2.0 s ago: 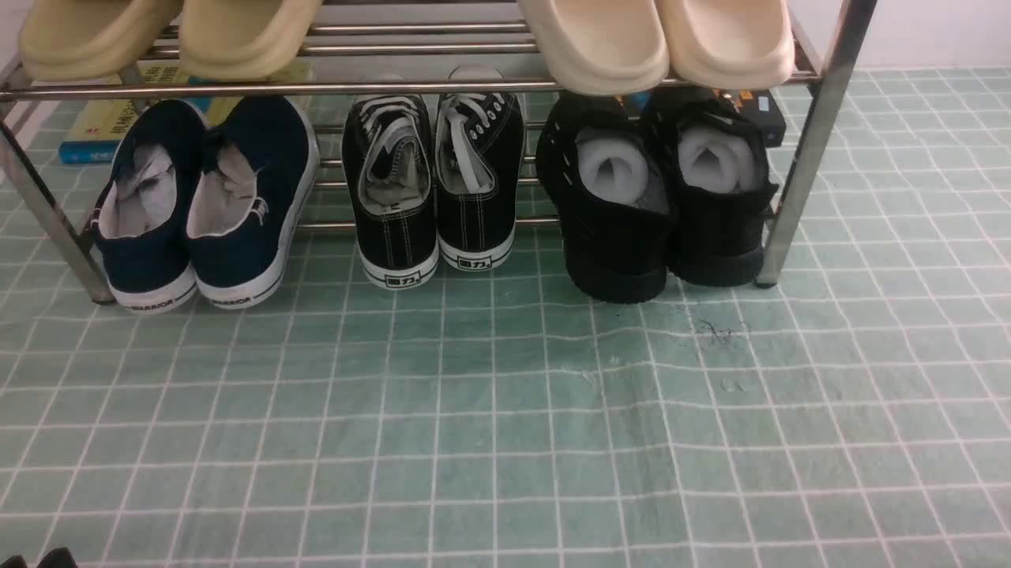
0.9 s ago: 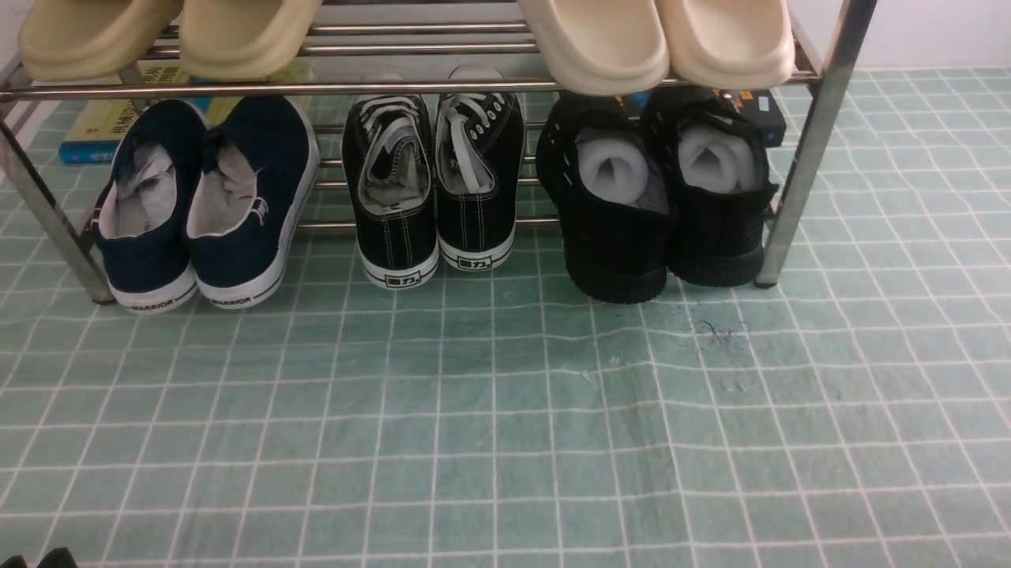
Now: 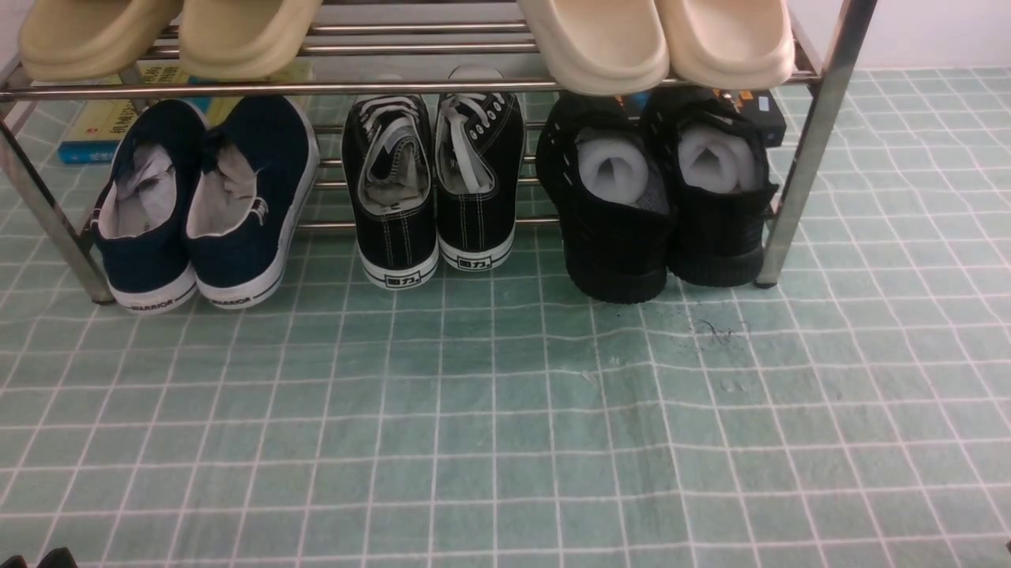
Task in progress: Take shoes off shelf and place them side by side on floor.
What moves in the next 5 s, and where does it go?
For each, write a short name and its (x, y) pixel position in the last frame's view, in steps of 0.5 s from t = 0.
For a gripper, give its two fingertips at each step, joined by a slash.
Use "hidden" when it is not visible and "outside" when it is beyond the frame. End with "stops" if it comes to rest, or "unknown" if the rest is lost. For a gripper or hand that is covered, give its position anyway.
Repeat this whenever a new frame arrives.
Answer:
black knit sneaker: (605, 194) (605, 194) (605, 194) (605, 194) (605, 194) (605, 194) (605, 194) (618, 210) (666, 268) (722, 338) (674, 356)
robot's right gripper: outside outside outside (729, 398)/(752, 389) (585, 255)/(635, 228) (552, 218)/(602, 194) (559, 230)/(598, 208) (598, 222)/(599, 221) (664, 220)/(666, 219) (692, 291)/(694, 289) (604, 471)/(608, 468)

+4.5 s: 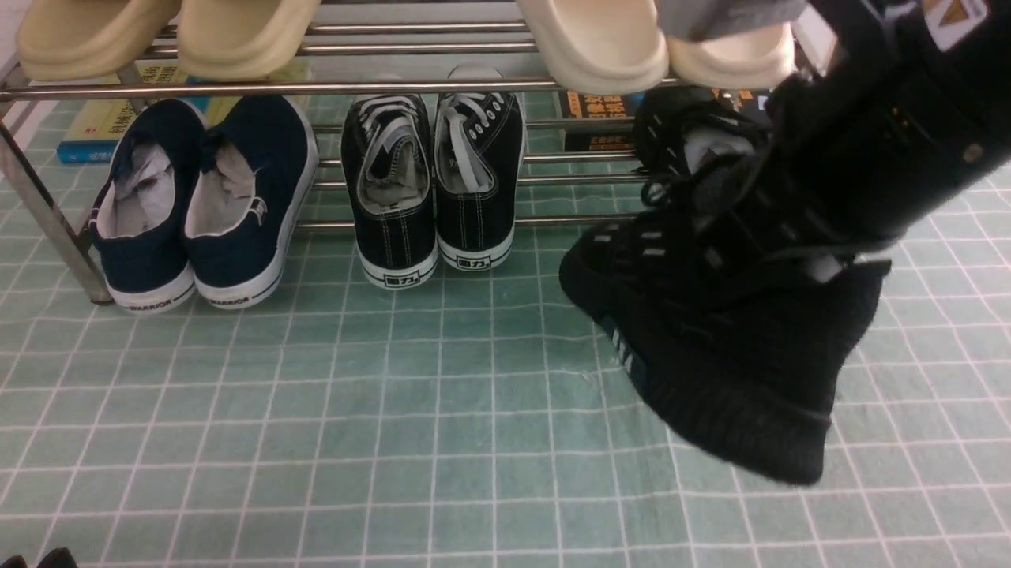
black knit sneaker: (722, 338) (674, 356) (626, 375) (591, 392) (576, 407) (567, 421) (568, 425) stops
robot's right gripper: (692, 291)/(694, 289) (604, 471)/(608, 468) (583, 417)/(587, 414) (564, 381)/(569, 378) (550, 427)/(555, 423) (514, 466)/(549, 442) (535, 331)/(548, 318) (722, 224)/(722, 224) (686, 190)/(708, 185) (668, 202)/(707, 190) (662, 199)/(713, 183)

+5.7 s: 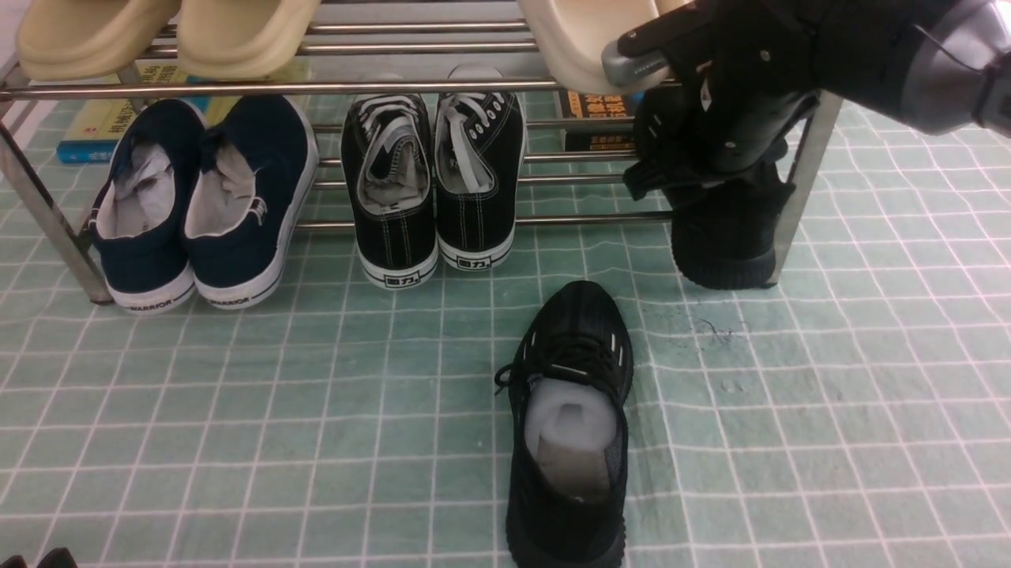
black knit sneaker: (712, 185) (712, 189) (712, 189) (712, 187) (712, 186) (714, 186) (728, 193) (749, 204) (762, 282) (775, 360) (754, 394)
cream slipper: (596, 32) (597, 35) (592, 33) (577, 29) stops
robot's right gripper: (673, 198)/(721, 177) (675, 212)/(714, 193) (683, 225)/(721, 205) (689, 235)/(727, 216) (695, 229)/(733, 208) (695, 232)/(727, 213) (722, 231)/(724, 230) (746, 223)/(748, 222) (803, 338)/(806, 337) (771, 411)/(775, 409) (735, 421)/(739, 420)

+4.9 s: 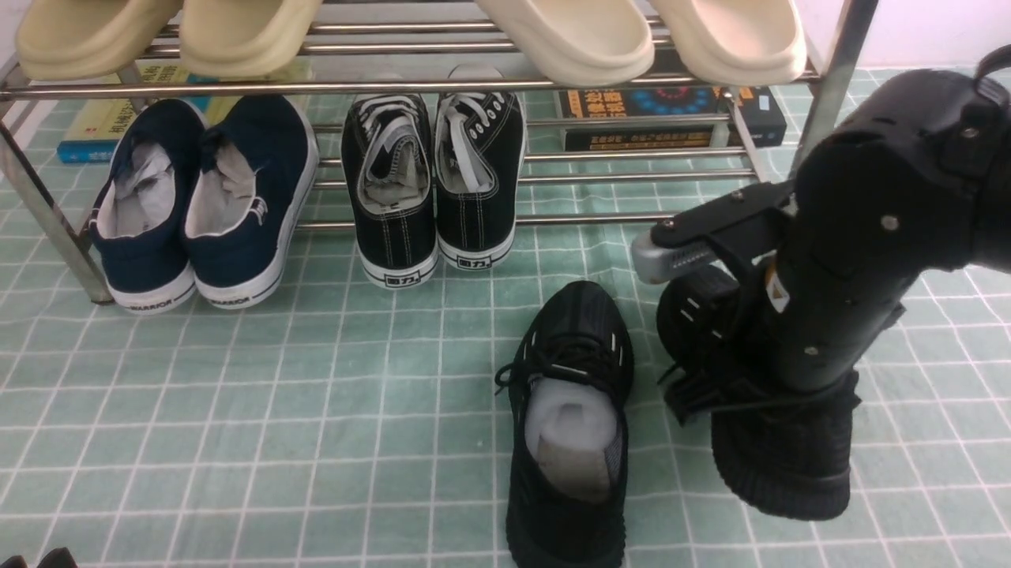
black knit sneaker: (761, 390) (735, 405) (717, 423) stops
robot's right gripper: (748, 416)/(752, 414) (710, 435)/(715, 433) (677, 456)/(693, 451) (680, 450)/(723, 427) (778, 332)/(792, 323) outside (948, 394)/(954, 388) (942, 398)/(951, 390) (941, 399)/(951, 389) (948, 407)/(961, 395) outside

